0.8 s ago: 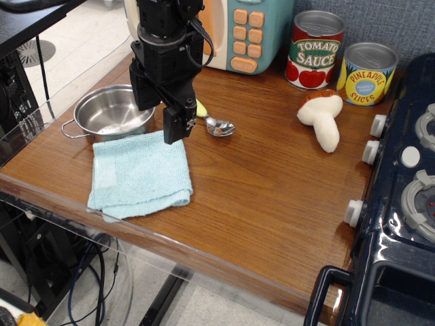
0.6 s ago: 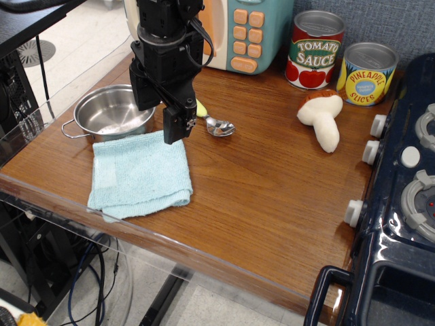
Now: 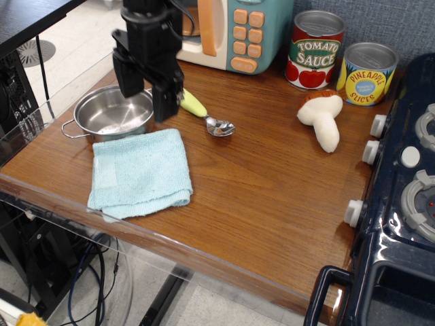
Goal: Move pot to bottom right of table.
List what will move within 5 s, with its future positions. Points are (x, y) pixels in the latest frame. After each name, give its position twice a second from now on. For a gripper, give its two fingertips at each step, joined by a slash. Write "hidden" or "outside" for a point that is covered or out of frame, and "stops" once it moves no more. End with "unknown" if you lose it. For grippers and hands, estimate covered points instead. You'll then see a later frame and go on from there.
small steel pot: (114, 114) (114, 114) (114, 114) (114, 115) (106, 113) (108, 106) (150, 88) (212, 135) (242, 175) (254, 197) (256, 202)
black robot gripper: (130, 96)/(162, 121) (115, 97)/(155, 113) (122, 117)/(164, 130) (130, 122)/(161, 131) (135, 120)/(145, 126) (136, 111)/(145, 121) (181, 100)/(188, 109) (236, 156)/(243, 169) (261, 202)/(267, 216) (268, 226)/(275, 241) (258, 222)/(277, 254)

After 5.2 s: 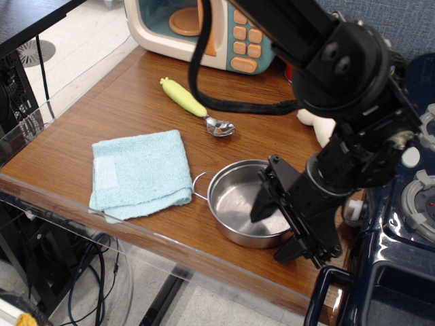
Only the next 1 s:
black robot gripper: (253, 219)/(278, 259) (235, 179)/(271, 226) (222, 155)/(260, 206)

